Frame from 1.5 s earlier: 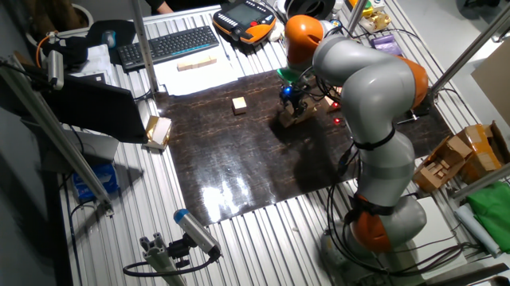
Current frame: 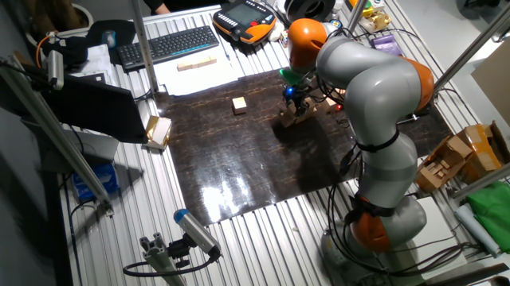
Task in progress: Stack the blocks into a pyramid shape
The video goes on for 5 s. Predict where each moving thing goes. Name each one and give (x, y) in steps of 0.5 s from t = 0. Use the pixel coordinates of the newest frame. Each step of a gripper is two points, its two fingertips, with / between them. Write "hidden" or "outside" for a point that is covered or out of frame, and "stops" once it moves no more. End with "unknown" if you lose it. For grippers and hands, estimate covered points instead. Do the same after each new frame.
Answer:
gripper: (287, 106)/(295, 114) (287, 106)/(295, 114) (287, 105)/(295, 114) (287, 105)/(295, 114) (281, 104)/(291, 115) (271, 106)/(280, 117) (271, 108)/(280, 116) (274, 113)/(277, 115) stops

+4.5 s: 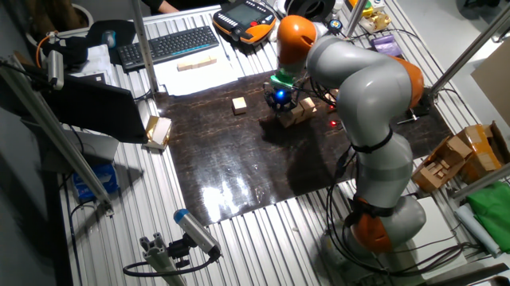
light wooden cube: (239, 106) (239, 106) (239, 106) (239, 106) (239, 106) (239, 106) (239, 106) (239, 106) (240, 106) (242, 105) (253, 105)
gripper: (275, 114)/(275, 114) (275, 113)/(275, 114) (273, 112)/(273, 112) (254, 106)/(265, 105) (245, 105)/(257, 103) (238, 105)/(250, 103) (235, 104)/(249, 102) (232, 105)/(246, 103) (232, 105)/(245, 103) (234, 105)/(245, 103) (247, 105)/(258, 103)

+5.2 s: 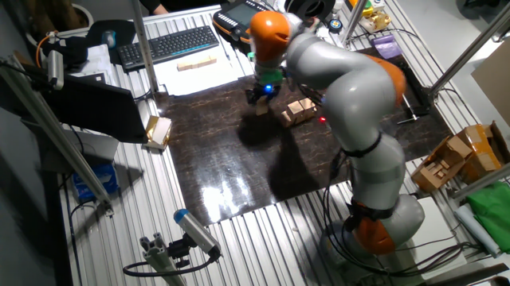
light wooden cube: (261, 106) (270, 105) (269, 105) (270, 104) (280, 100) (289, 97) (301, 99) (306, 100) stops
gripper: (254, 106)/(265, 103) (263, 105)/(274, 102) (261, 105)/(273, 102) (261, 105)/(273, 102) (269, 100)/(280, 97) (282, 98)/(293, 93) (295, 101)/(305, 96) (297, 101)/(307, 96) stops

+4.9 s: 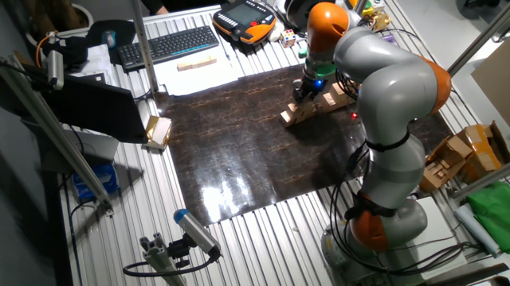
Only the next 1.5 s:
gripper: (298, 104)/(309, 100) (296, 101)/(308, 97) (288, 94)/(299, 90) (281, 94)/(284, 94)

